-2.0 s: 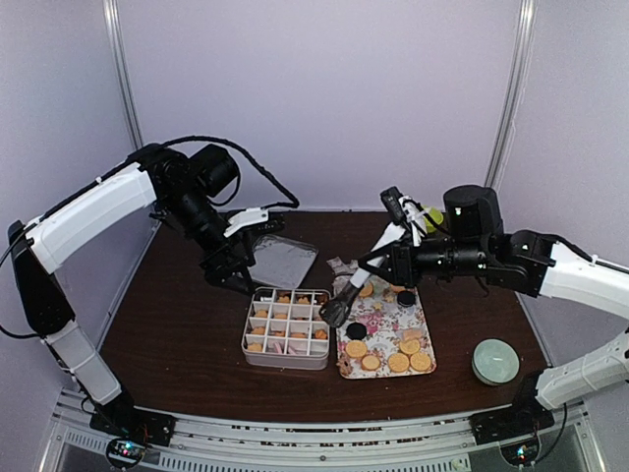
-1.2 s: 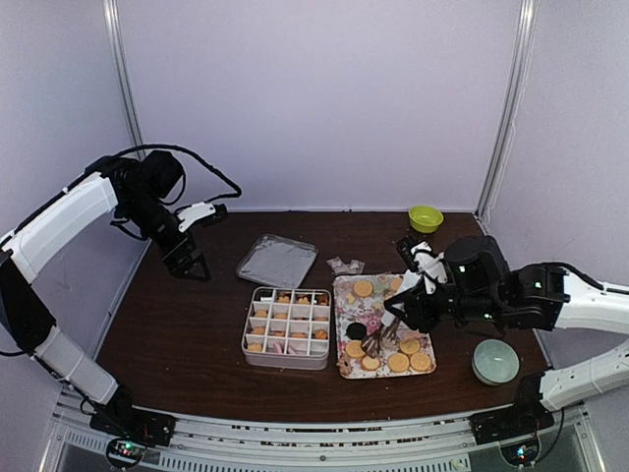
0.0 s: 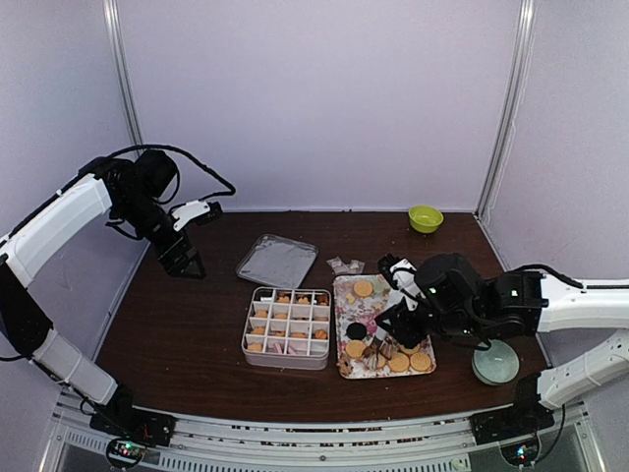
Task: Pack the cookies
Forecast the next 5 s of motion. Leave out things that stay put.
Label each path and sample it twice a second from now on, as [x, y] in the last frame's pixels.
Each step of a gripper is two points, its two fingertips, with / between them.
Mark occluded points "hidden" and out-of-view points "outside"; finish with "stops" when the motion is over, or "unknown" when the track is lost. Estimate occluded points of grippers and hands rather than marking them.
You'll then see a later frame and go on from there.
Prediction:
white-handled kitchen tongs: [387, 325] [361, 293] [326, 309] [323, 309] [333, 309] [364, 310] [395, 312] [398, 314] [398, 317] [403, 315] [406, 315]
round golden cookie: [376, 361] [347, 333] [321, 343] [318, 346] [318, 351] stops
robot's left gripper: [190, 251]/[204, 276] [188, 253]/[202, 278] [185, 254]/[200, 280] [185, 255]/[200, 281] [184, 254]/[199, 281] [185, 254]/[199, 280] [215, 243]/[230, 261] [230, 243]/[246, 256] [239, 255]/[247, 261] [244, 264]/[245, 264] [241, 247]/[241, 247]
robot's right gripper: [377, 320]/[389, 312] [347, 284]/[361, 275] [315, 298]/[328, 289] [312, 300]/[326, 289] [314, 298]/[329, 287] [374, 264]/[391, 261] [400, 275]/[414, 283] [407, 284]/[421, 295] [412, 293]/[429, 309] [413, 281]/[436, 305] [412, 249]/[438, 275]

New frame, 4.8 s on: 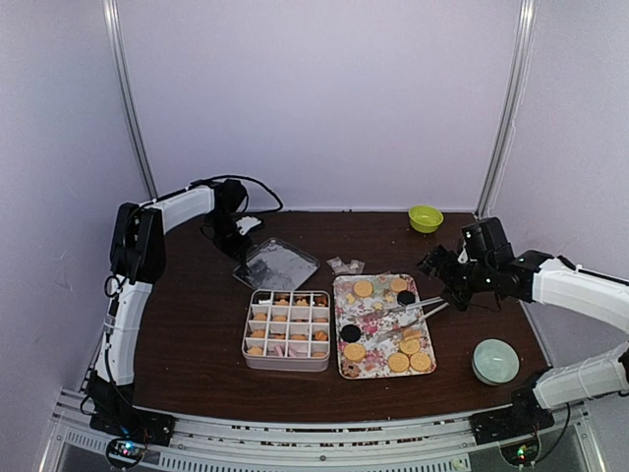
tin lid with rabbit picture: [276, 265] [266, 235] [257, 226] [261, 245] [262, 247] [261, 250] [280, 243] [289, 253] [293, 271] [292, 293] [291, 314]
robot's left gripper: [243, 262]/[243, 262] [232, 205]/[232, 206] [224, 182]/[224, 183] [237, 191]/[237, 192] [239, 196]/[239, 196] [234, 195]/[234, 195] [236, 168]/[233, 215] [177, 191]/[189, 235] [175, 253]/[187, 287] stops
robot's right gripper: [415, 266]/[440, 292] [388, 230]/[417, 249] [342, 219]/[364, 217] [303, 247]/[322, 234] [288, 245]/[306, 235] [281, 247]/[286, 244] [295, 243]/[298, 241] [331, 231]/[335, 227] [299, 272]/[301, 268] [275, 301]/[275, 297] [274, 333]/[275, 307]

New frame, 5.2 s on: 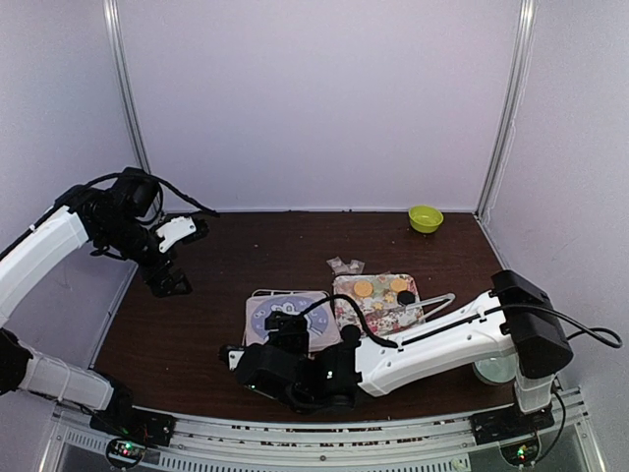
tin lid with rabbit picture: [292, 321] [288, 323] [291, 336] [292, 336] [292, 335] [291, 333] [291, 331] [289, 319] [285, 316] stops
robot's left gripper: [176, 258]/[190, 291] [185, 267]/[198, 297] [199, 286]/[208, 315] [242, 313]/[241, 354] [270, 320]/[265, 364] [280, 325]/[273, 369] [287, 334]/[275, 379] [277, 310]/[271, 354] [266, 310]/[263, 355] [218, 282]/[228, 318] [224, 291]/[234, 321]
robot's right gripper: [275, 350]/[277, 312] [272, 371]/[277, 323] [282, 332]/[308, 288] [335, 344]/[365, 315] [329, 337]/[355, 326] [323, 339]/[342, 335] [320, 333]/[337, 331] [319, 331]/[337, 329] [310, 324]/[328, 323] [315, 327]/[332, 324] [320, 327]/[339, 324]

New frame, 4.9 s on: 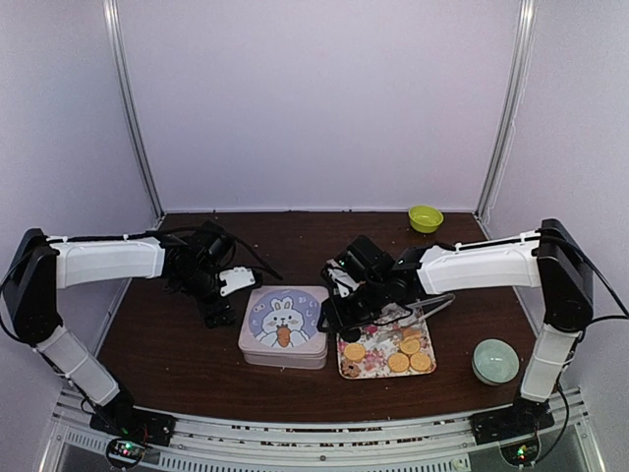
robot's left gripper: [222, 292]/[232, 323] [235, 288]/[244, 319] [236, 278]/[245, 310] [223, 303]/[233, 331] [241, 283]/[250, 311] [229, 286]/[239, 314] [238, 288]/[247, 313] [237, 285]/[246, 311] [214, 269]/[227, 300] [157, 250]/[180, 272] [137, 260]/[167, 272]
robot's right gripper: [319, 327]/[338, 324] [323, 325]/[342, 322] [331, 319]/[347, 316] [318, 316]/[333, 313] [325, 321]/[340, 318] [326, 320]/[340, 316] [324, 306]/[344, 301] [310, 323]/[325, 321] [309, 312]/[330, 312] [420, 221]/[453, 231] [489, 267]/[527, 274]

